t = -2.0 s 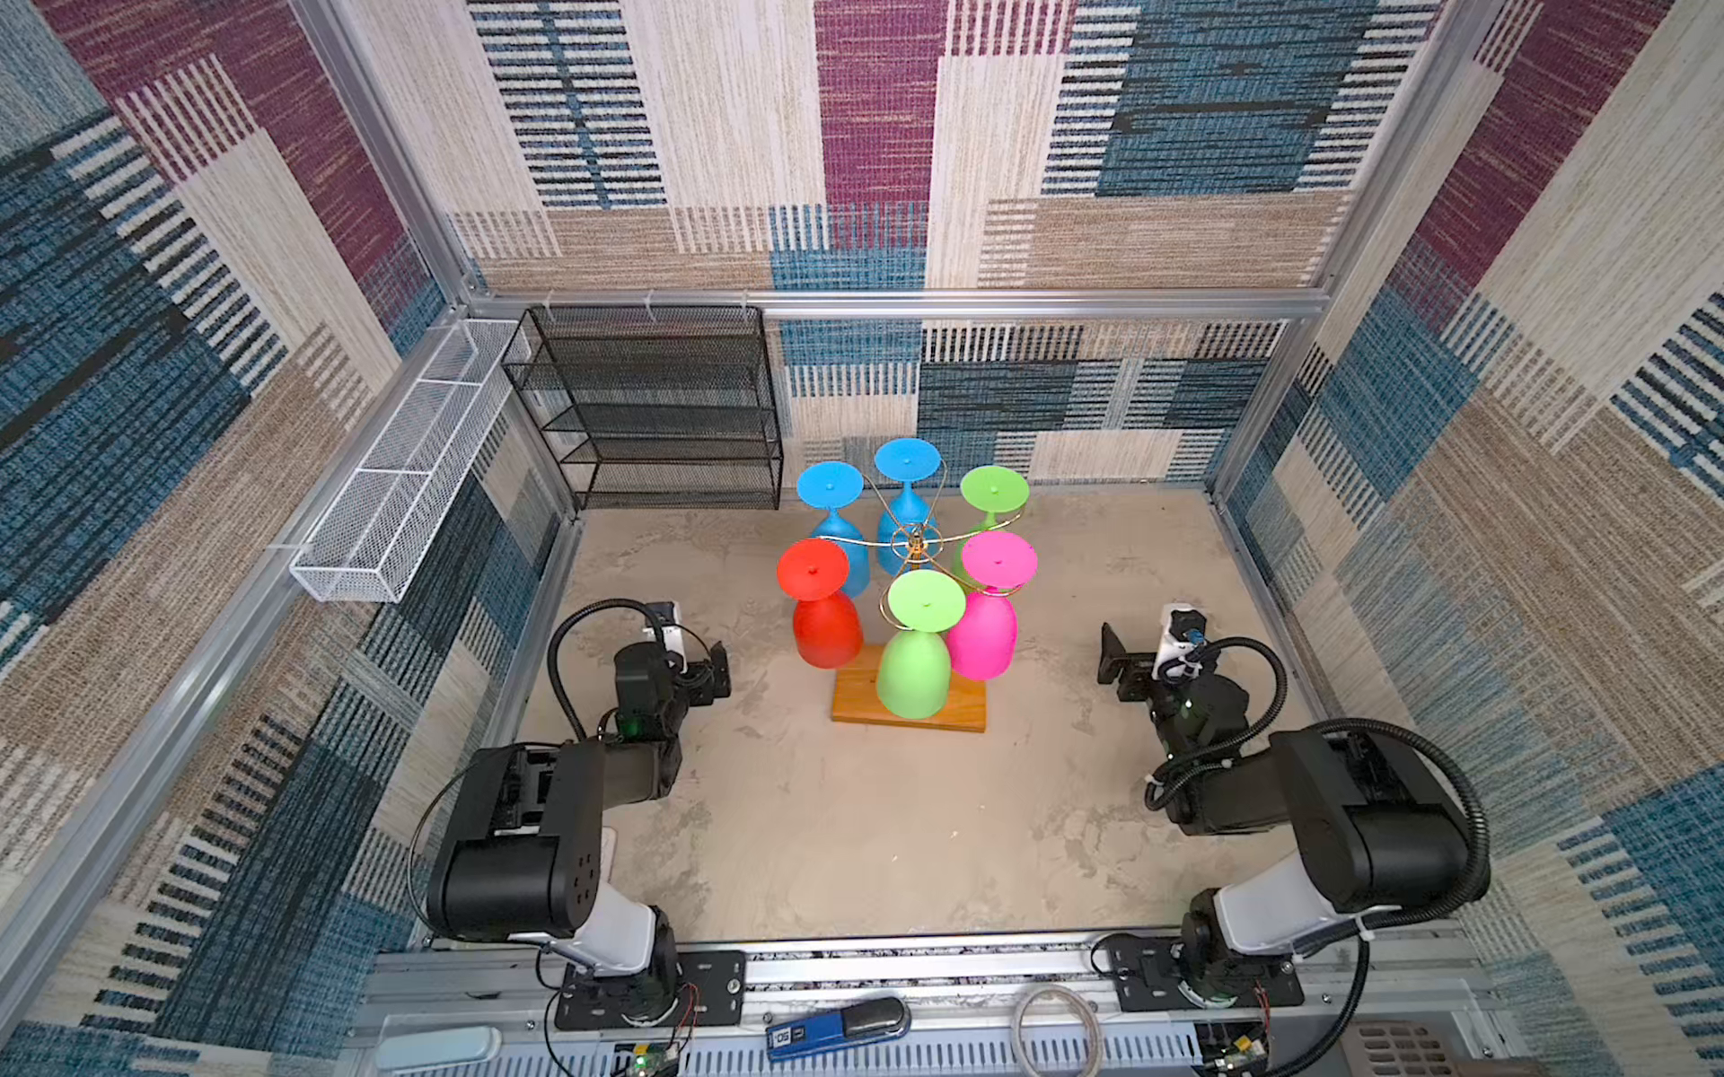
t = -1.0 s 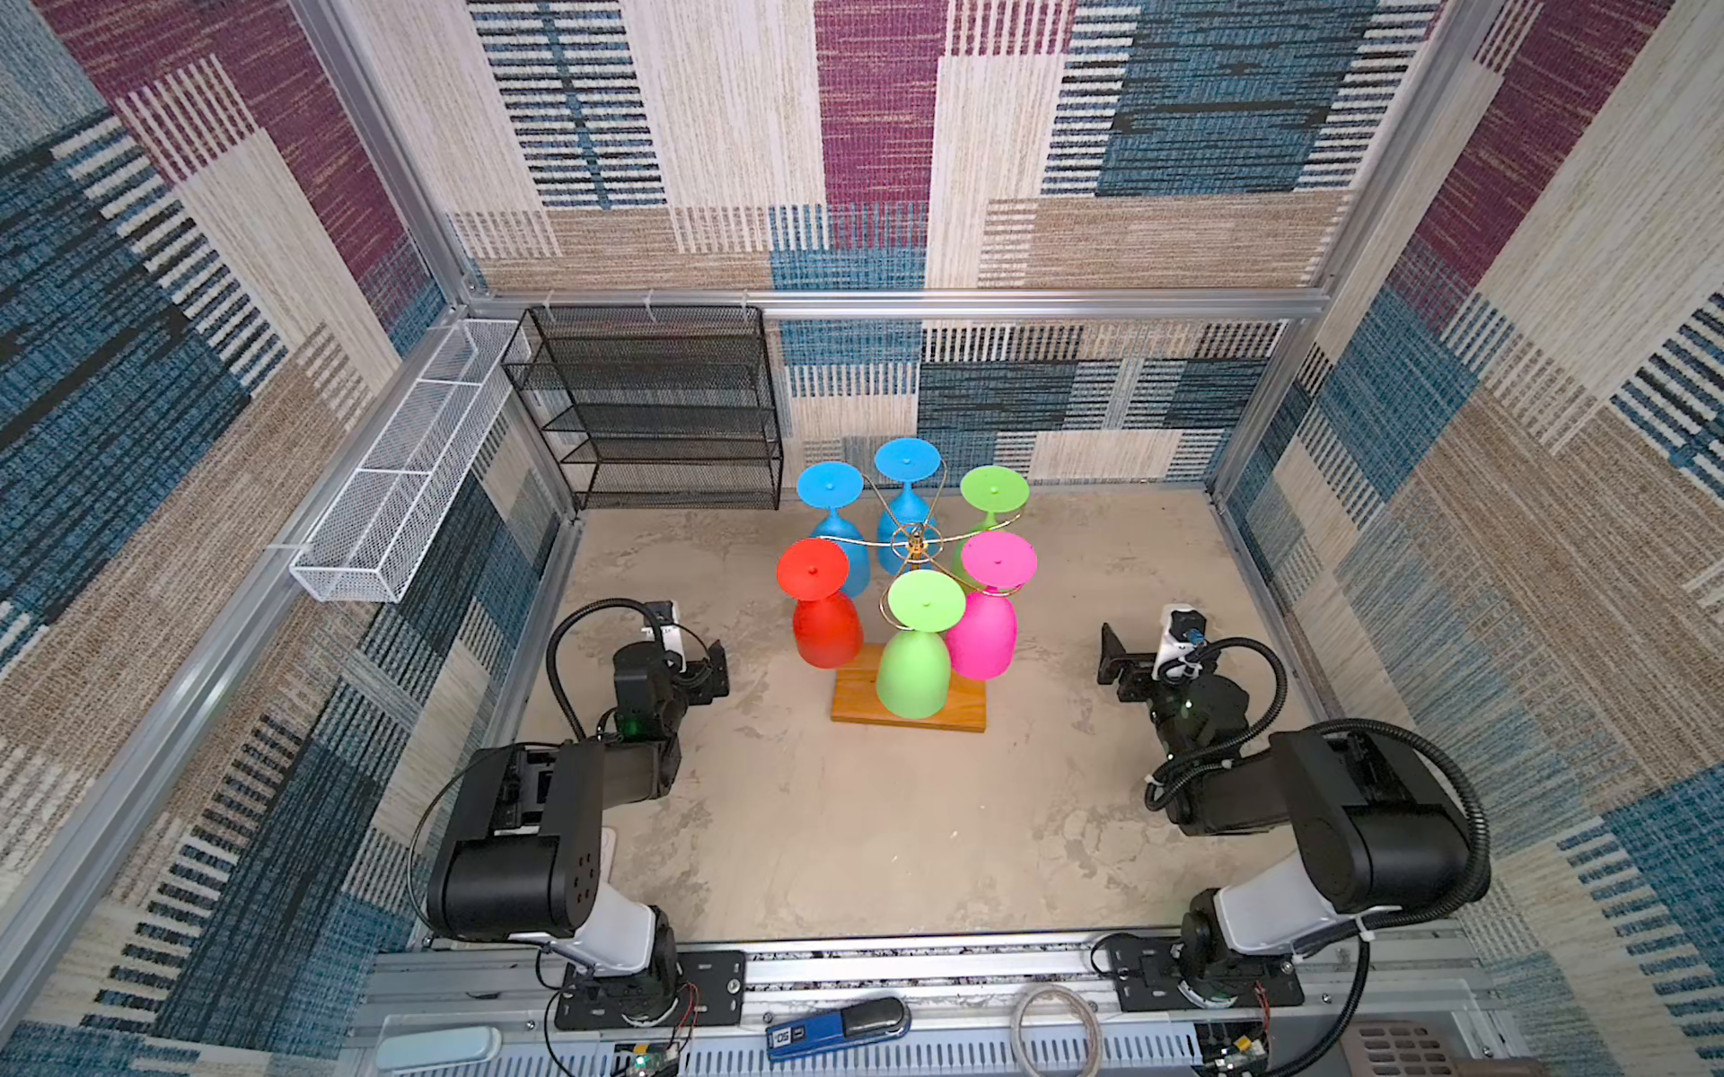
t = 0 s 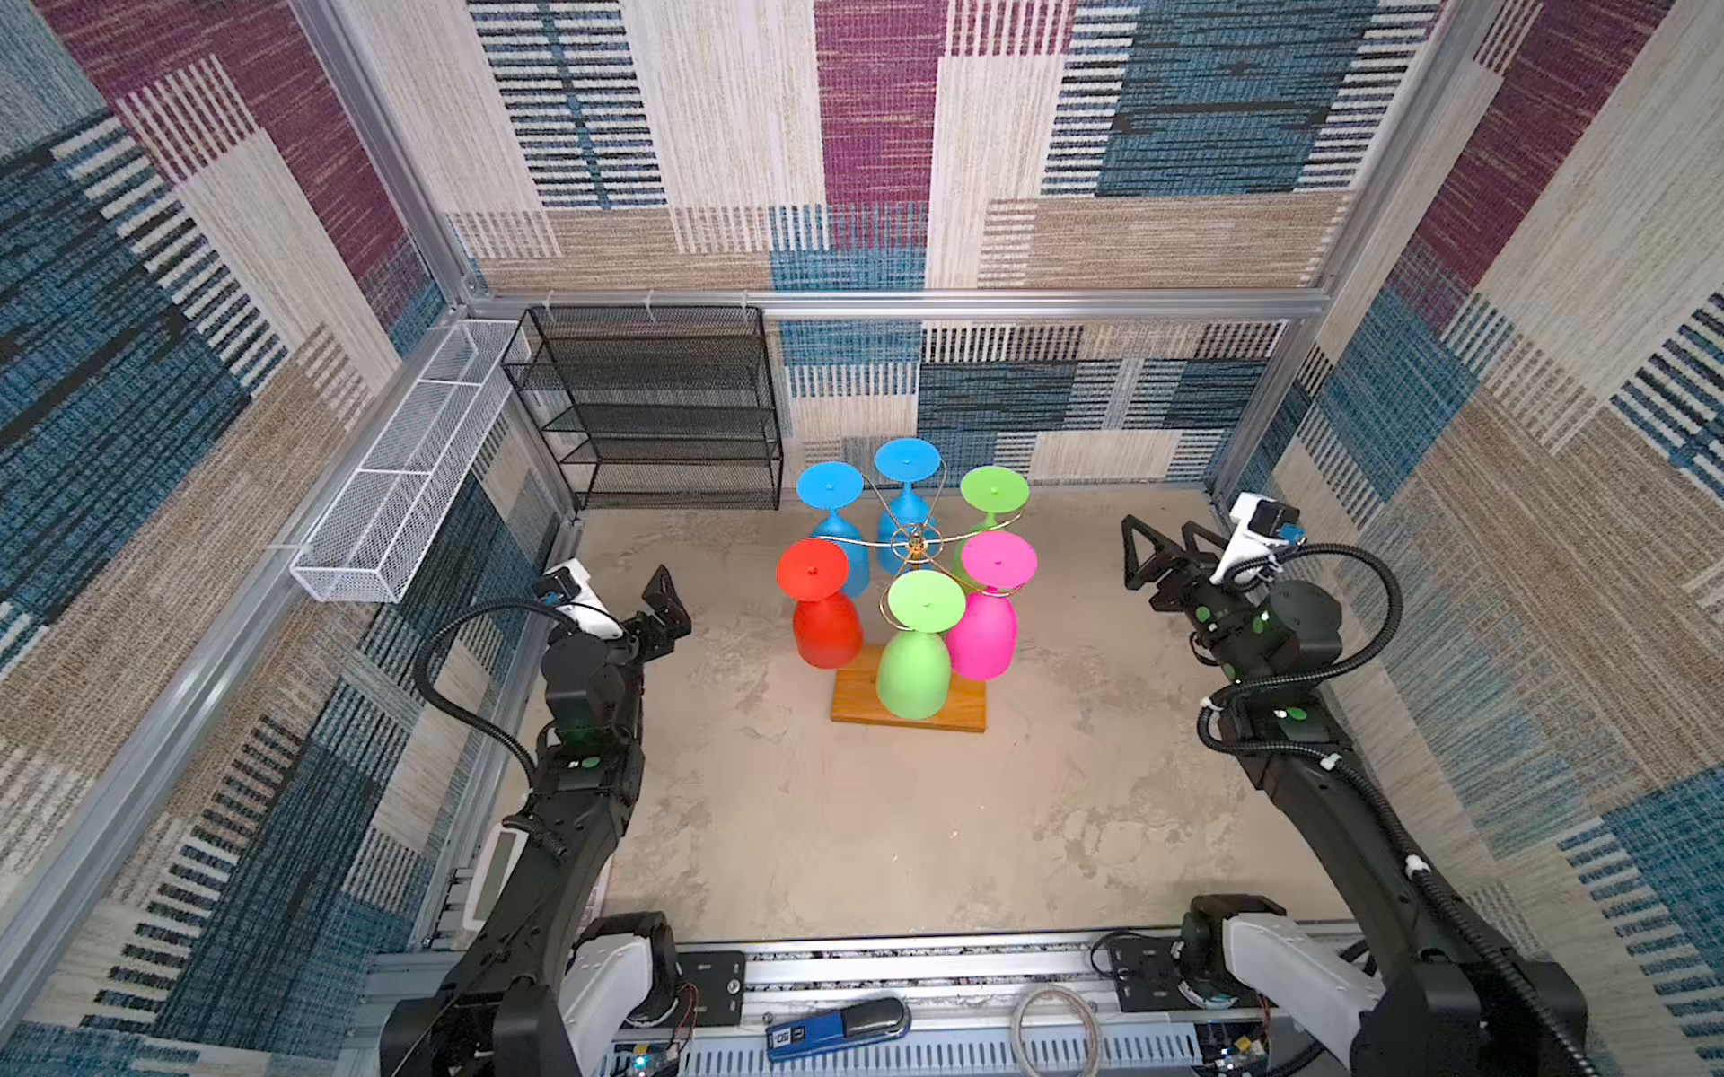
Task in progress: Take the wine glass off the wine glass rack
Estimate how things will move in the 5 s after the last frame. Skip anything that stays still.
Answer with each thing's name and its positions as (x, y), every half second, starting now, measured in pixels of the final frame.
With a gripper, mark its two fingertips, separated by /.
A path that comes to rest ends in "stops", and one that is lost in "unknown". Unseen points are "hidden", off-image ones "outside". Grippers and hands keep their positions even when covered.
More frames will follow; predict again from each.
robot's left gripper: (596, 596)/(662, 570) (618, 582)/(668, 558) (656, 581)/(695, 560) (666, 583)/(700, 562) (666, 585)/(698, 564) (665, 589)/(695, 566) (663, 588)/(691, 564) (663, 588)/(687, 563) (661, 588)/(682, 561) stops
robot's right gripper: (1129, 519)/(1185, 526) (1087, 531)/(1103, 527) (1073, 557)/(1079, 559) (1044, 553)/(1047, 556) (1022, 554)/(1025, 557) (1019, 550)/(1021, 552) (1022, 542)/(1022, 542) (1019, 550)/(1020, 552) (1022, 561)/(1023, 564) (1024, 557)/(1024, 558) (1021, 567)/(1024, 575)

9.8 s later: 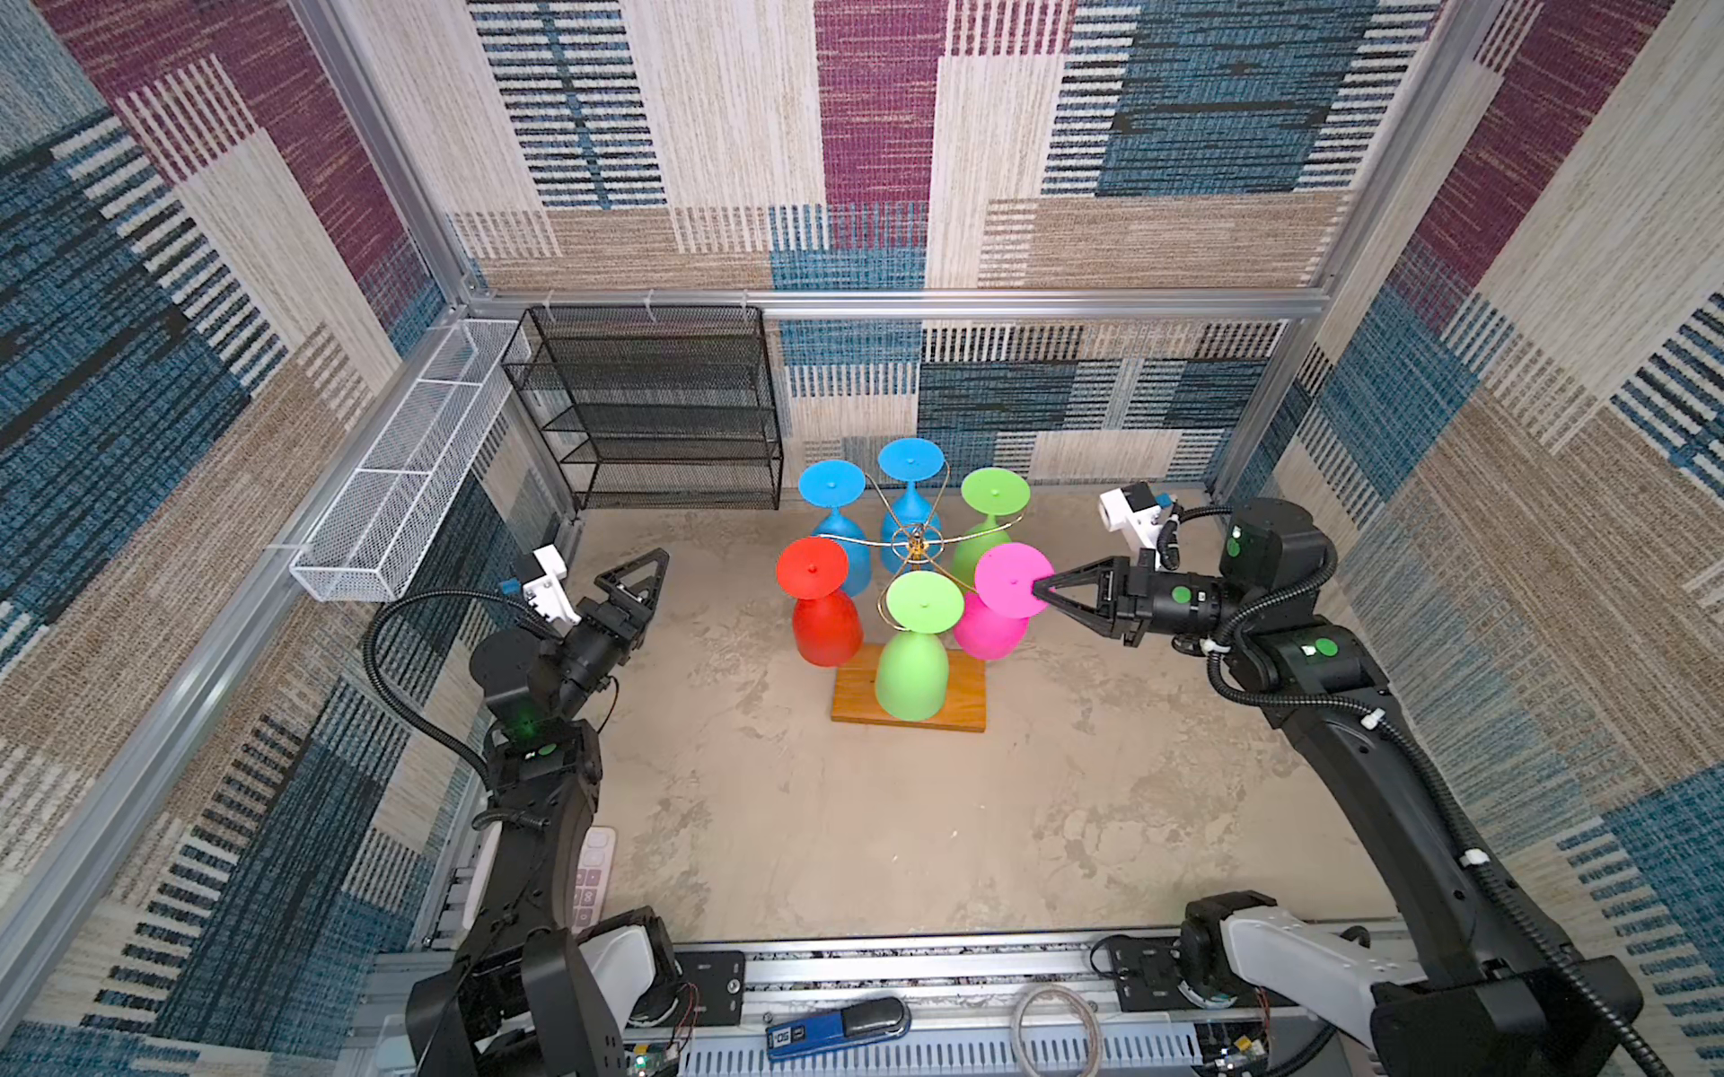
pink wine glass: (1002, 603) (999, 606) (999, 598) (999, 598) (998, 599) (995, 600) (989, 595) (986, 582) (990, 570) (991, 553) (997, 547)
robot's right gripper: (1034, 589)/(1034, 590) (1031, 592)/(1031, 594) (1032, 587)/(1032, 588) (1031, 584)/(1031, 585) (1032, 589)/(1032, 591) (1025, 593)/(1025, 594) (1015, 590)/(1016, 591) (1013, 569)/(1013, 570) (1014, 561)/(1014, 562) (1014, 545)/(1014, 546) (1017, 538)/(1018, 540)

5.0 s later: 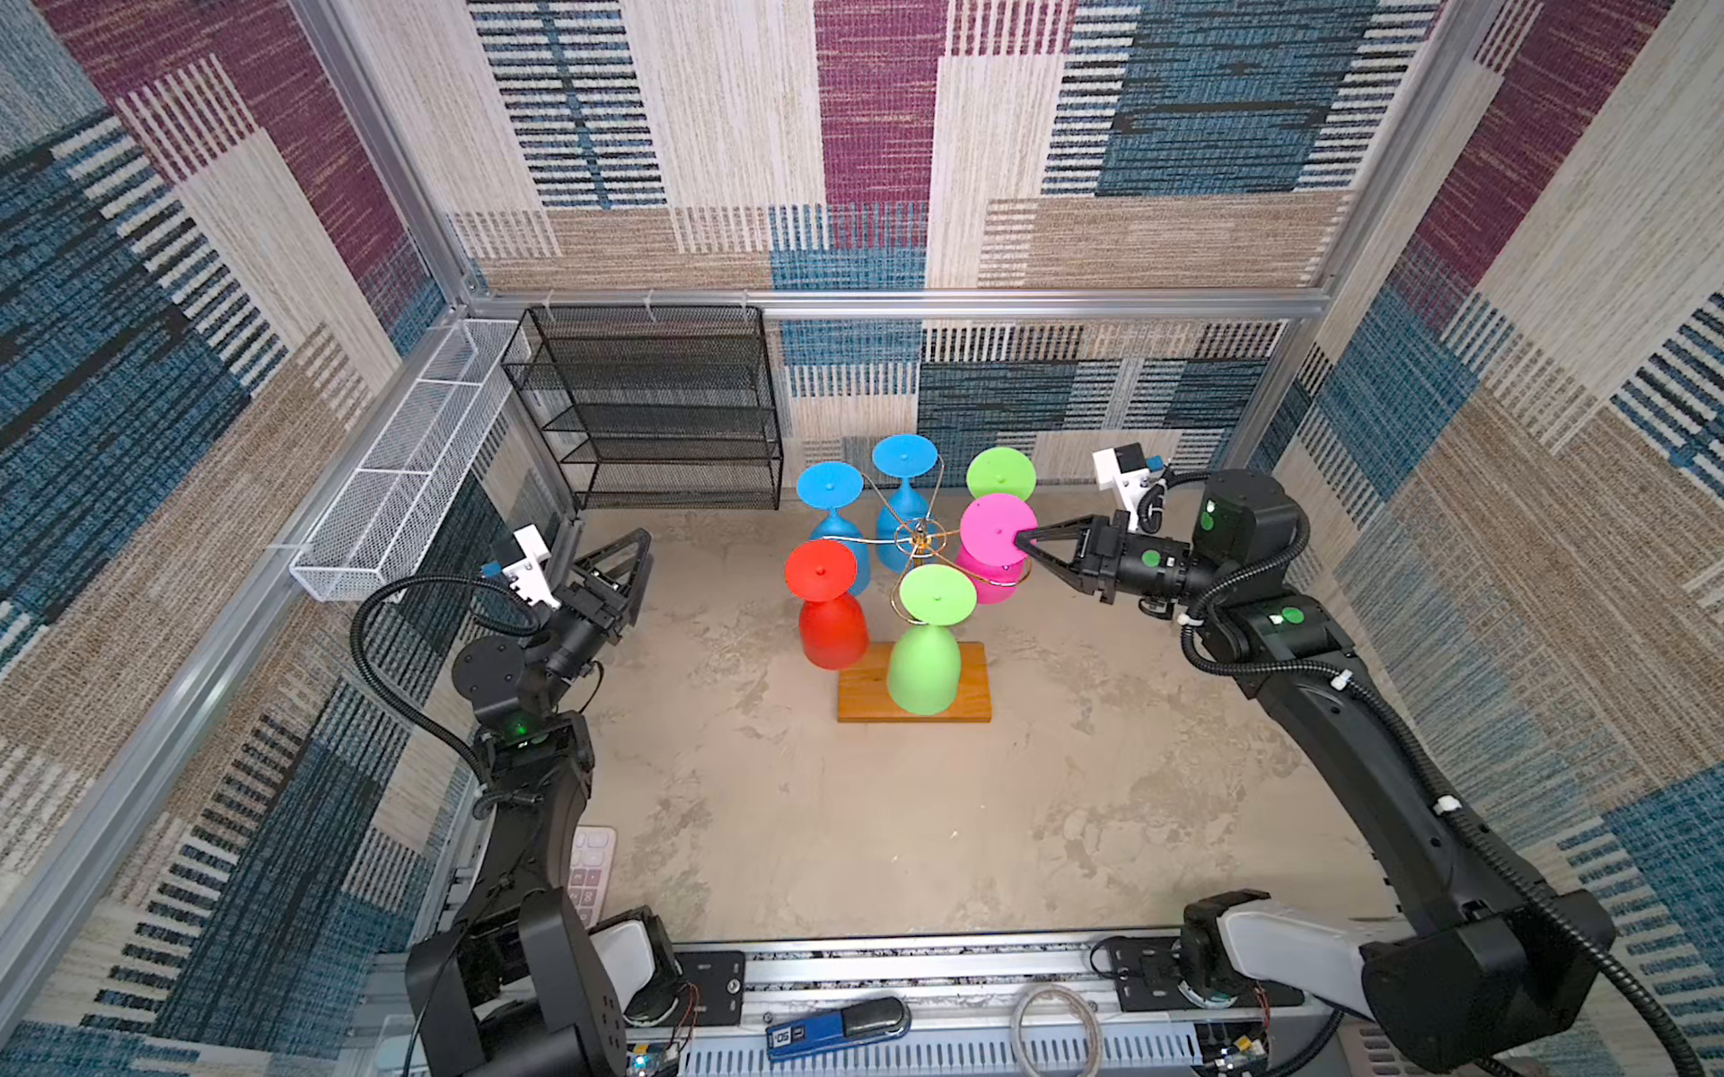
pink wine glass: (997, 547) (1016, 555) (1049, 555) (1107, 503) (1131, 396) (1072, 382) (1013, 377) (998, 387) (983, 395) (970, 392) (965, 377)
robot's left gripper: (648, 556)/(646, 535) (645, 548)/(642, 528) (636, 532)/(634, 515) (616, 490)/(621, 478) (725, 433)/(747, 439) (866, 418)/(885, 425) (950, 410)/(965, 421) (975, 404)/(982, 414) (985, 406)/(986, 407) (962, 382)/(963, 383) (955, 357)/(955, 357)
robot's right gripper: (1017, 538)/(1018, 540) (1037, 545)/(1038, 547) (1069, 552)/(1069, 554) (1122, 507)/(1123, 508) (1133, 412)/(1135, 412) (1080, 390)/(1082, 389) (1034, 410)/(1035, 409) (1013, 428)/(1015, 426) (1009, 428)/(1010, 427) (1032, 462)/(1076, 429) (998, 482)/(1069, 422)

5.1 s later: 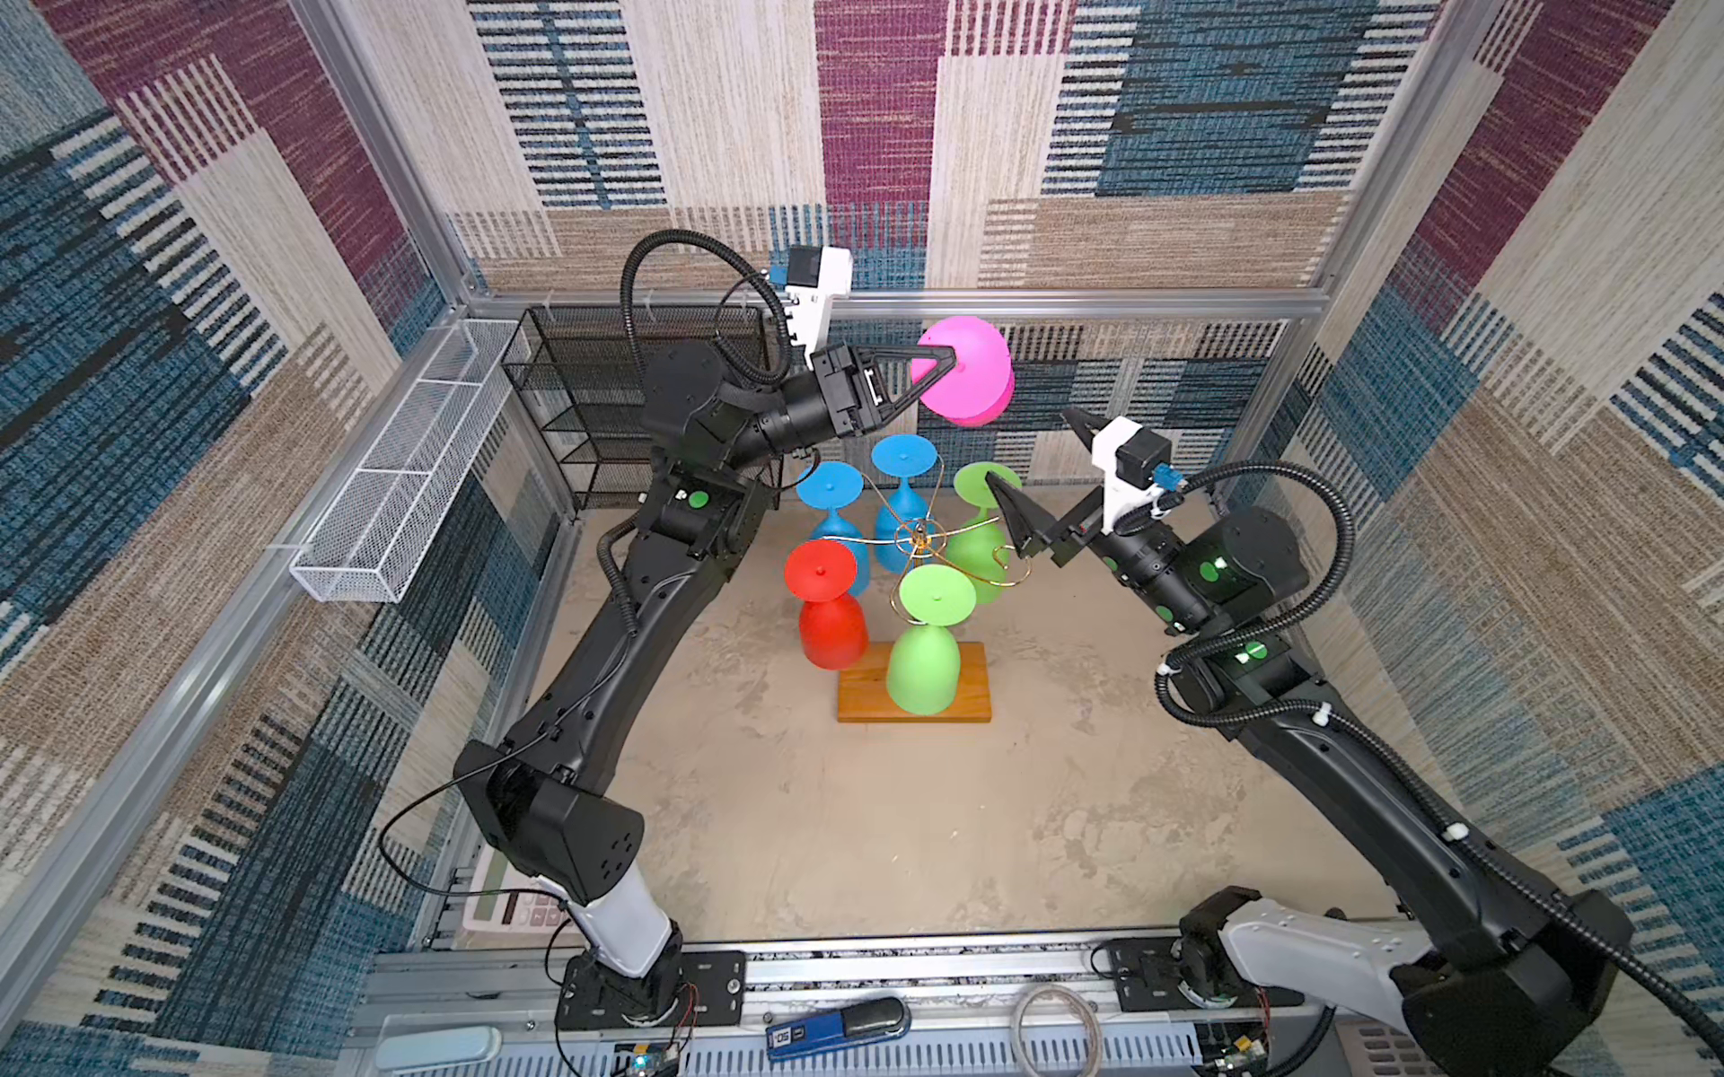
pink wine glass: (964, 374) (967, 384) (967, 385) (980, 388) (1041, 339) (1021, 378) (994, 408) (980, 428) (980, 435) (972, 443) (964, 450)
robot's left gripper: (953, 357)/(953, 356) (951, 364)/(950, 363) (949, 363)/(949, 362) (950, 366)/(948, 361) (919, 374)/(931, 376) (877, 382)/(910, 414) (912, 351)/(933, 390) (925, 357)/(943, 397) (915, 356)/(936, 398) (917, 343)/(938, 385) (927, 360)/(940, 391)
robot's right gripper: (989, 473)/(1064, 412) (948, 434)/(1021, 367) (935, 423)/(1004, 360) (945, 425)/(1000, 376) (1002, 373)/(1064, 340) (985, 421)/(1042, 395) (964, 454)/(1015, 426) (951, 471)/(997, 443) (953, 476)/(999, 449) (944, 484)/(989, 456) (939, 492)/(983, 464)

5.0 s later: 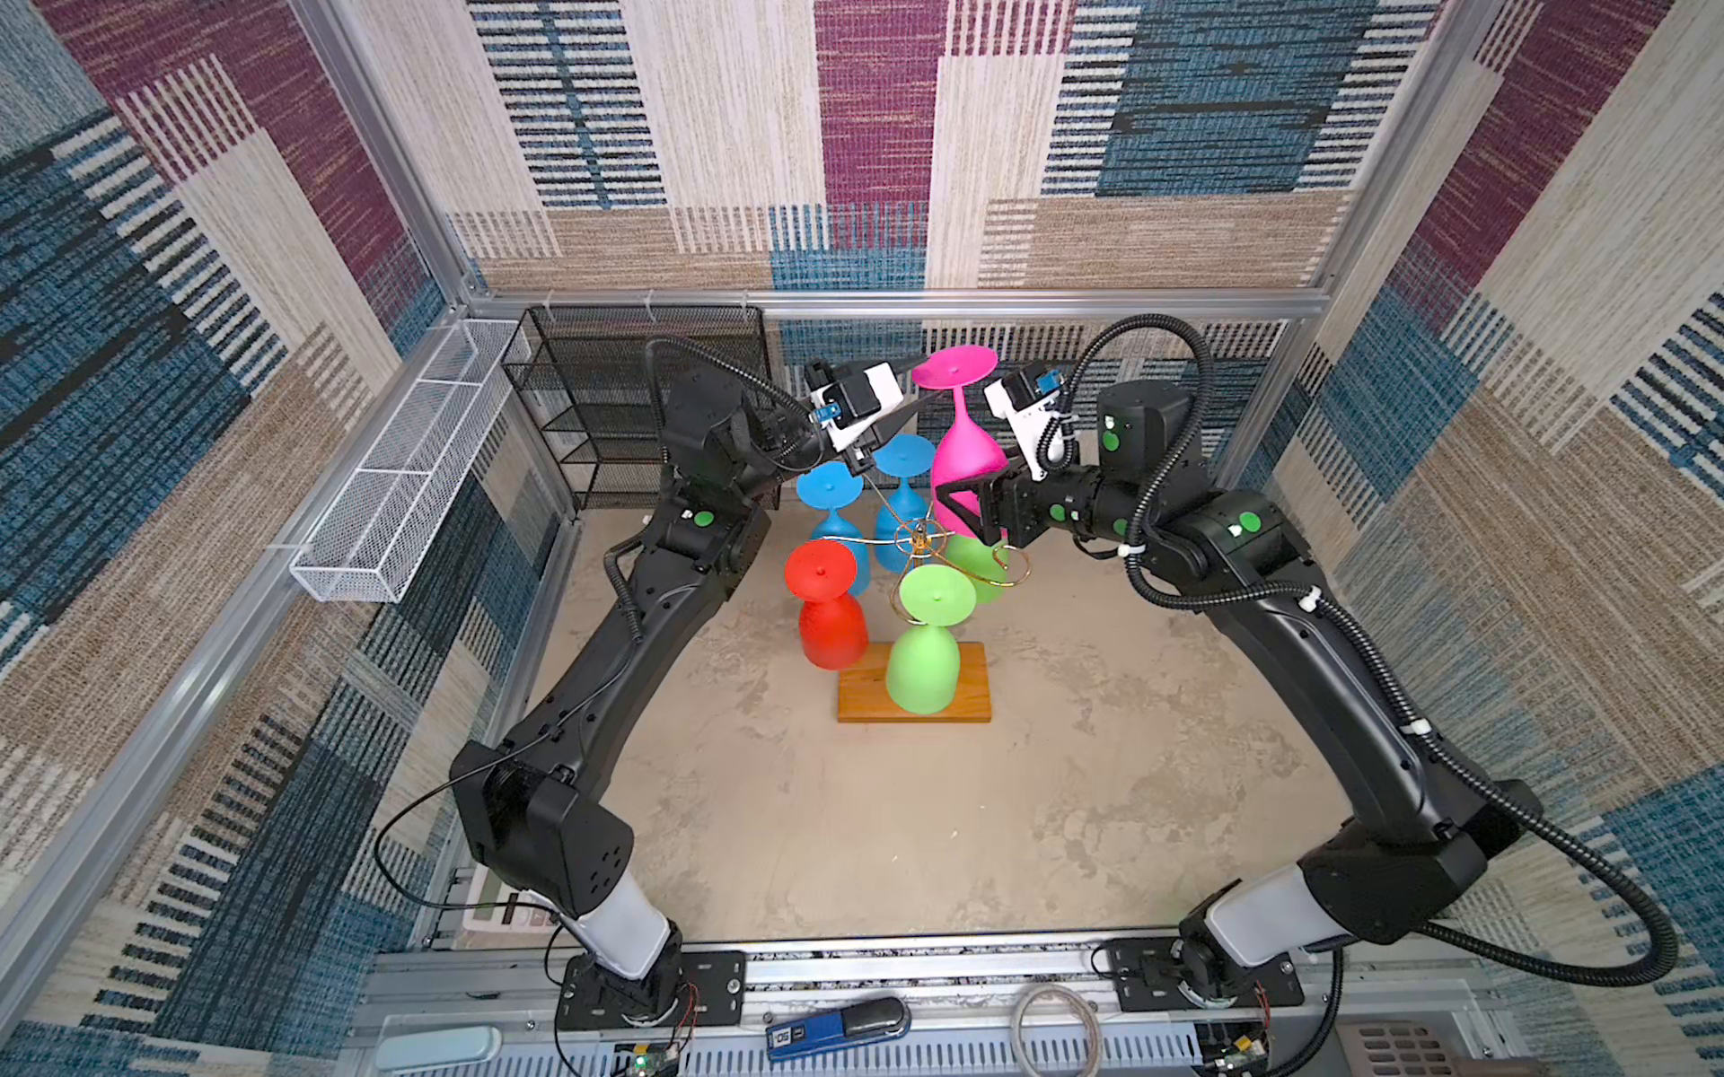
pink wine glass: (964, 450) (964, 452) (970, 431) (935, 396) (928, 400) (921, 403) (913, 407) (921, 401) (997, 355) (1021, 409) (1046, 463)
robot's left gripper: (927, 360)/(940, 391) (928, 372)/(933, 384) (914, 365)/(915, 368) (848, 350)/(850, 352) (816, 356)/(818, 357) (822, 371)/(825, 372) (828, 377)/(829, 379) (823, 375)/(831, 381) (767, 369)/(801, 386) (685, 387)/(744, 404) (651, 470)/(728, 482)
robot's right gripper: (939, 492)/(983, 464) (938, 496)/(982, 468) (946, 486)/(1003, 449) (982, 499)/(1042, 450) (996, 471)/(1041, 441) (988, 422)/(1021, 400) (971, 410)/(983, 401) (979, 402)/(981, 400) (1060, 365)/(1063, 363) (1127, 415)/(1131, 415) (1105, 465)/(1108, 464)

